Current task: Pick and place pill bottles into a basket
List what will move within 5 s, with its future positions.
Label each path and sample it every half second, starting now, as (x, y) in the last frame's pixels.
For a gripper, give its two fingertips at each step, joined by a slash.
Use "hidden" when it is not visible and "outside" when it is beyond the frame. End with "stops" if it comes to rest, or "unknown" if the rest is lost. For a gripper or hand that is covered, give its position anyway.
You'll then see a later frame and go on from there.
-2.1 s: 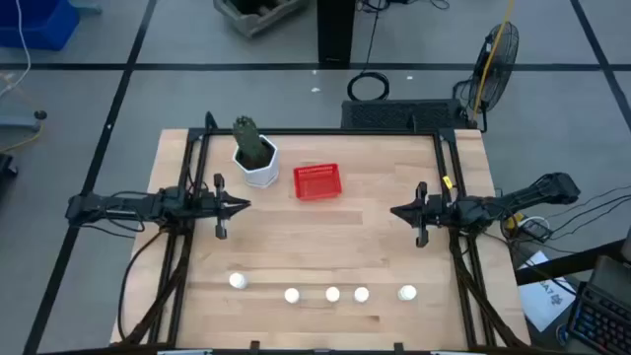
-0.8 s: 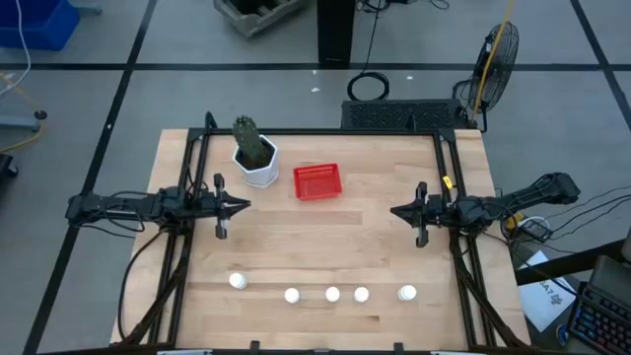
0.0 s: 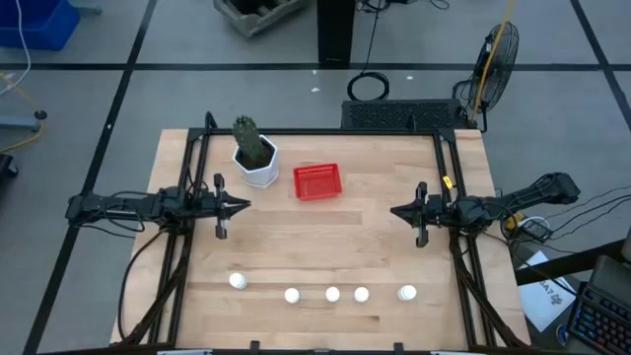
white pill bottle: (362, 295) (362, 295) (362, 295) (362, 295) (362, 295) (362, 295) (362, 295) (361, 295) (362, 291) (344, 232) (326, 166)
robot's right gripper: (391, 211)/(391, 210) (395, 204)/(395, 204) (407, 197)/(407, 196) (360, 249)/(357, 234) (356, 284)/(357, 264) (355, 296)/(358, 274) (357, 303)/(361, 282) (358, 302)/(361, 286) (359, 294)/(361, 283) (337, 229)/(340, 219) (325, 166)/(329, 158)

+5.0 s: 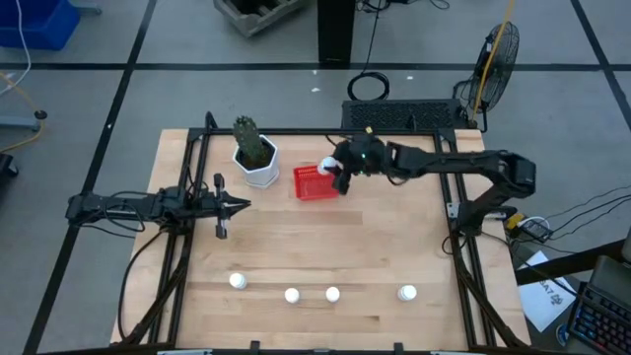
robot's right gripper: (325, 166)/(329, 158) (320, 169)/(324, 161) (323, 175)/(328, 168) (325, 175)/(329, 167) (324, 175)/(329, 168) (324, 176)/(329, 167) (320, 181)/(325, 169) (317, 242)/(316, 226) (325, 286)/(323, 268) (326, 300)/(324, 281) (332, 299)/(332, 279)

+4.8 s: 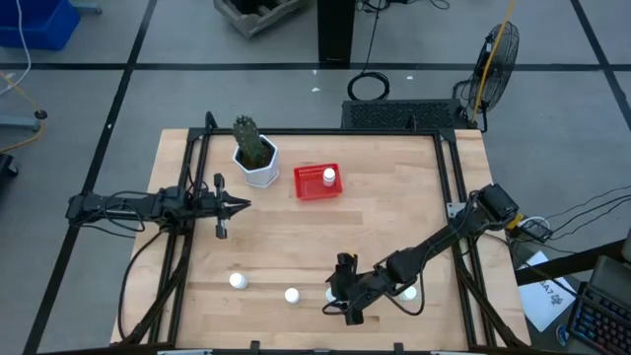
white pill bottle: (332, 294) (333, 293) (333, 291) (331, 257) (327, 214) (327, 183) (332, 183) (334, 182) (331, 184) stops
robot's right gripper: (328, 303)/(326, 282) (330, 300)/(330, 280) (330, 297)/(330, 283) (327, 288)/(327, 277) (318, 227)/(320, 217) (325, 180)/(328, 171) (331, 180)/(334, 172) (330, 178)/(334, 171) (326, 184)/(330, 177) stops

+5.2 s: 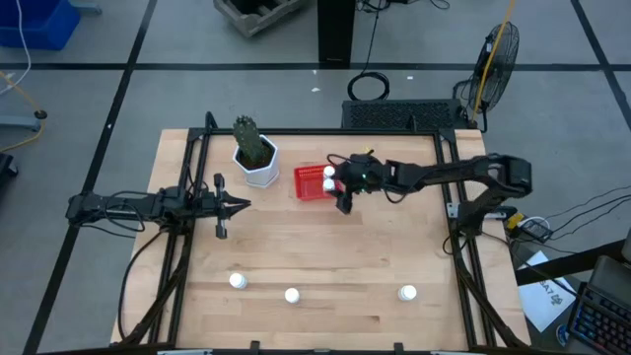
white pill bottle: (407, 293) (407, 293) (407, 293) (407, 293) hidden (407, 293) (407, 293) (407, 293) (405, 291) (389, 271) (345, 219)
robot's right gripper: (325, 190)/(329, 177) (353, 270)/(351, 254) (378, 287)/(380, 273) (389, 284)/(393, 271) (403, 288)/(407, 276) (401, 292)/(405, 283) (405, 297)/(415, 281) (404, 299)/(414, 283) (407, 295)/(414, 285) (391, 276)/(395, 268) (339, 222)/(342, 212)

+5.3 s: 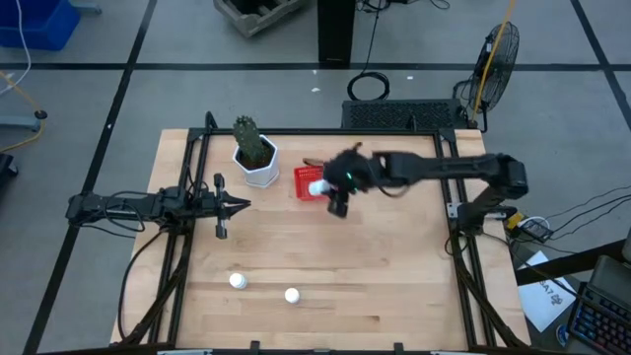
white pill bottle: (318, 187) (311, 172) (313, 178) (314, 184) (315, 188) stops
robot's right gripper: (323, 191)/(326, 182) (313, 171)/(316, 162) (313, 178)/(315, 170) (318, 188)/(319, 180) (319, 192)/(321, 184) (319, 193)/(321, 185) (317, 196)/(319, 186) (316, 194)/(318, 181) (329, 221)/(329, 220) (373, 225)/(373, 225) (396, 220)/(396, 220)

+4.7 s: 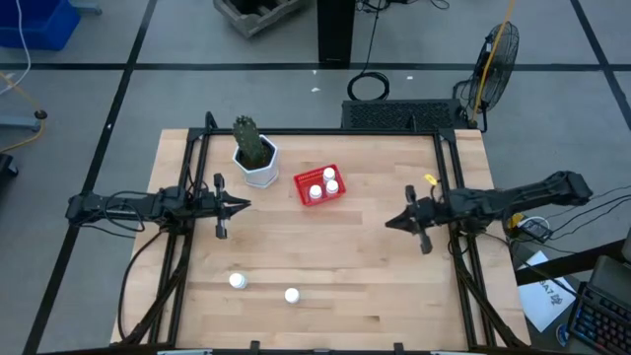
robot's left gripper: (251, 202)/(251, 204) (251, 202)/(251, 204) (251, 202)/(251, 204) (250, 199)/(250, 201) (240, 198)/(239, 200) (266, 232)/(265, 233) (283, 274)/(280, 278) (296, 282)/(285, 303) (298, 288)/(286, 308) (299, 289)/(289, 308) (300, 289)/(291, 305)

